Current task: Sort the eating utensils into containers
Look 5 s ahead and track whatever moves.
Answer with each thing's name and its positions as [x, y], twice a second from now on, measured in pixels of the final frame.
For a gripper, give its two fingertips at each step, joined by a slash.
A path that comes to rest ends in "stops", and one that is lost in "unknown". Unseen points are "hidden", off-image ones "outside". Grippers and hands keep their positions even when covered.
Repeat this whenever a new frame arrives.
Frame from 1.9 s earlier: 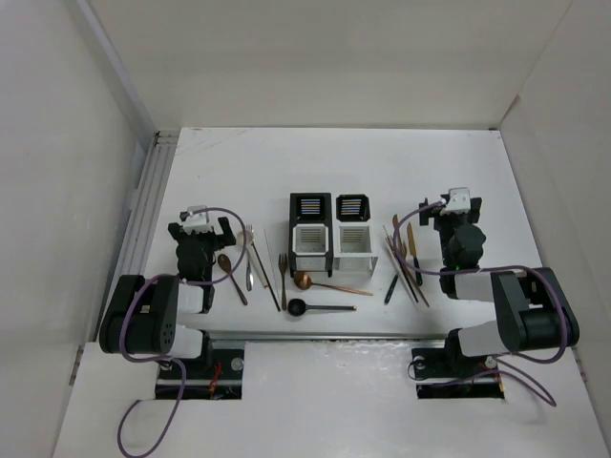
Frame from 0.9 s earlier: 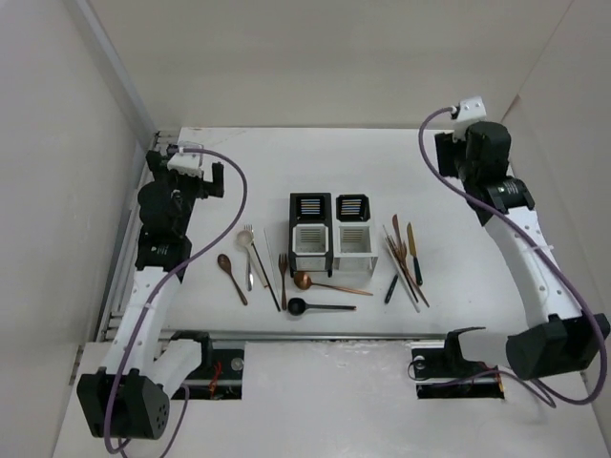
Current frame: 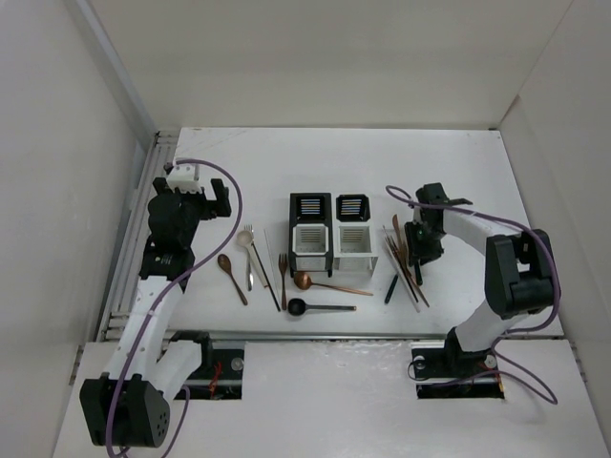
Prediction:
gold knife with dark handle: [414, 254] [416, 253] [393, 164] [364, 168] [349, 186] [342, 197] stops
copper knife: [401, 247] [401, 247] [401, 247] [401, 247] [401, 247] [401, 247] [401, 247] [401, 247] [401, 246] [398, 234] [373, 187]
right gripper: [410, 262]/[426, 261] [414, 260]/[422, 260] [388, 181]/[395, 182] [361, 184]/[368, 185] [347, 193]/[354, 194] [370, 186]/[387, 182] [390, 207]/[408, 203] [395, 238]/[410, 236] [397, 240]/[406, 238] [393, 227]/[401, 226] [369, 190]/[377, 189]

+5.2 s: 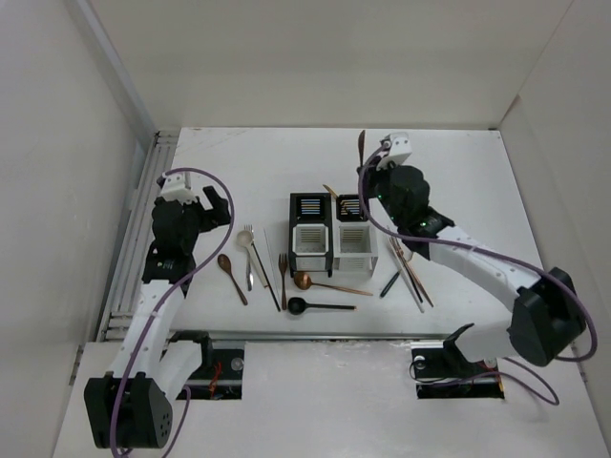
copper knife: [362, 166] [346, 178] [343, 194] stops
beige spoon: [252, 258] [252, 258] [252, 258] [252, 258] [249, 260] [242, 259] [245, 230] [253, 164] [295, 172] [302, 182] [295, 172]
left gripper: [160, 179]/[208, 187] [167, 191]/[210, 198] [181, 201]/[218, 207] [221, 230]/[246, 226] [234, 251]/[249, 249] [237, 257]/[245, 255] [240, 229]/[248, 228] [248, 164]/[257, 164] [290, 175]/[299, 174] [292, 190]/[303, 189] [268, 183]/[291, 182]
right gripper: [359, 174]/[367, 174] [344, 185]/[351, 184] [346, 194]/[360, 190] [363, 181]/[388, 177] [371, 183]/[397, 179] [374, 185]/[400, 181] stops

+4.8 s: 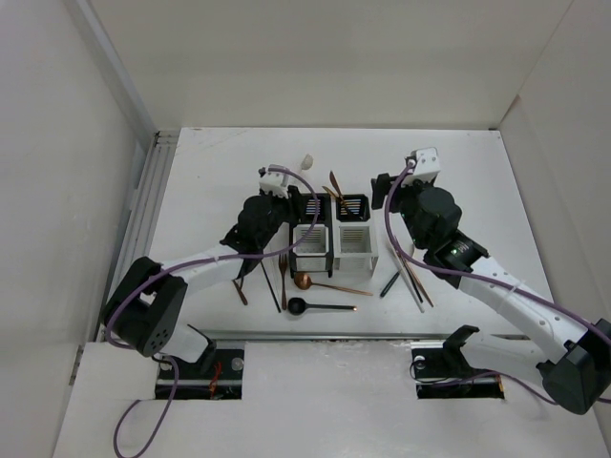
beige spoon: [298, 176] [291, 166] [291, 166] [291, 166] [291, 166] [268, 156] [293, 130] [310, 169] [311, 182] [313, 187] [316, 193]
left gripper: [279, 190]/[295, 188] [250, 172]/[284, 171] [263, 168]/[292, 170] [276, 164]/[300, 170] [285, 165]/[298, 169] [262, 156]/[271, 158] [288, 134]/[295, 136] [304, 173]/[312, 176] [305, 188]/[314, 190] [305, 191]/[315, 193] [305, 192]/[316, 196]
right gripper: [374, 180]/[403, 177] [372, 181]/[402, 178] [373, 169]/[402, 166] [373, 156]/[401, 154] [376, 148]/[403, 146] [383, 153]/[409, 150] [370, 182]/[396, 175] [382, 188]/[408, 181] [391, 187]/[419, 181] stops

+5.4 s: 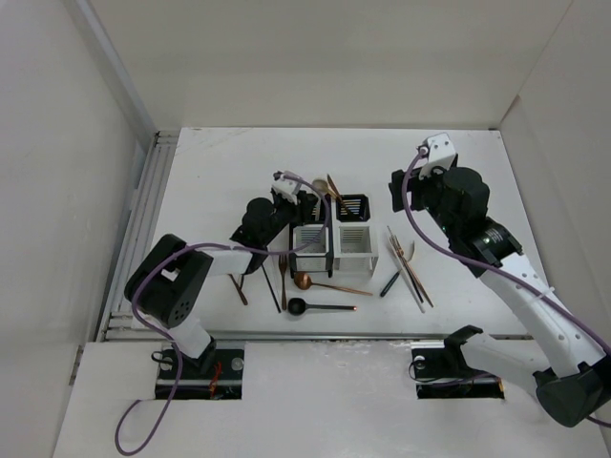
dark brown wooden spoon: [232, 279] [232, 279] [232, 279] [232, 279] [233, 279] [236, 233] [283, 148] [305, 177] [303, 197] stops
left gripper: [305, 194]/[317, 198] [235, 164]/[281, 168] [225, 233]/[251, 227] [221, 268]/[245, 261] [226, 275]/[240, 271] [232, 233]/[240, 231] [278, 153]/[286, 151] [300, 179]/[309, 178] [292, 189]/[311, 189] [263, 188]/[291, 185] [234, 186]/[271, 181]
right gripper: [394, 185]/[421, 181] [379, 187]/[406, 181] [360, 192]/[386, 186] [368, 211]/[393, 203] [373, 216]/[399, 209] [376, 213]/[402, 206] [374, 196]/[401, 189] [385, 191]/[412, 186] [386, 198]/[412, 193] [390, 223]/[412, 218] [394, 247]/[412, 244]

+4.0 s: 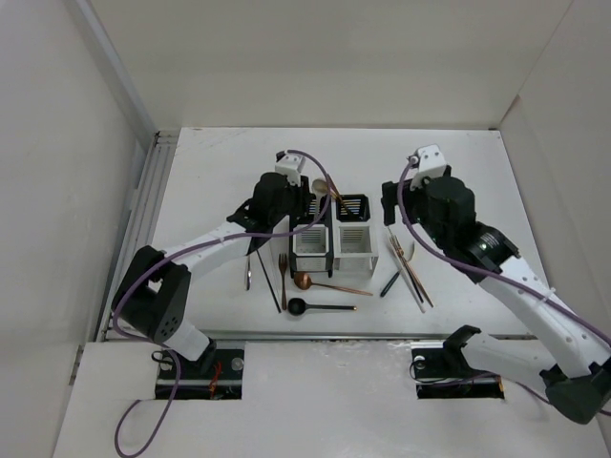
black chopstick: [405, 264] [403, 265] [401, 266] [399, 266] [399, 265] [398, 264] [397, 264] [400, 258] [411, 223] [392, 186] [340, 197]
silver-white chopstick: [406, 276] [403, 276] [401, 276] [395, 279] stops
left gripper: [292, 189]/[311, 189] [263, 188]/[291, 185] [233, 186]/[270, 181] [209, 185]/[254, 178] stops
right gripper: [386, 198]/[412, 193] [390, 223]/[412, 219] [395, 248]/[412, 245] [398, 268]/[410, 266] [395, 260]/[407, 258] [393, 256]/[404, 253] [391, 253]/[400, 252] [394, 249]/[401, 248] [408, 218]/[415, 218] [391, 184]/[397, 187] [338, 195]/[345, 196]

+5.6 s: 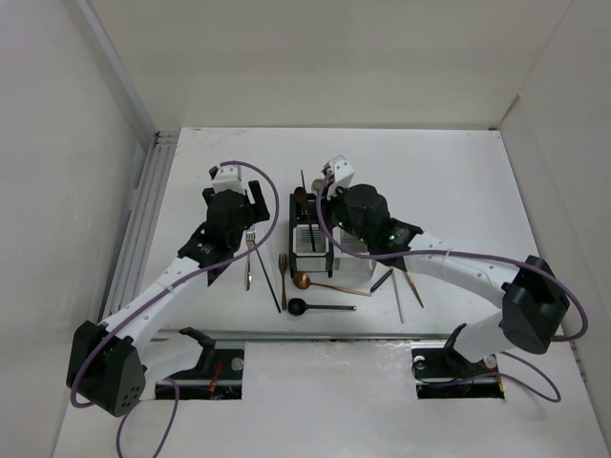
black chopstick: [307, 211] [298, 224] stops
silver-white chopstick: [395, 282] [395, 282] [395, 282] [395, 282] [395, 282] [397, 276] [348, 220] [307, 192] [295, 213] [296, 225] [296, 225]
left gripper: [206, 190]/[253, 181] [206, 191]/[253, 184] [205, 194]/[252, 186] [204, 201]/[251, 193] [200, 205]/[245, 196] [197, 208]/[243, 197] stops
right gripper: [310, 210]/[319, 210] [305, 224]/[321, 223] [338, 233]/[357, 229] [391, 295]/[413, 297] [393, 291]/[411, 292] [393, 279]/[402, 279] [348, 232]/[356, 231] [311, 210]/[319, 207] [302, 228]/[311, 225] [309, 236]/[325, 232] [395, 241]/[415, 241]

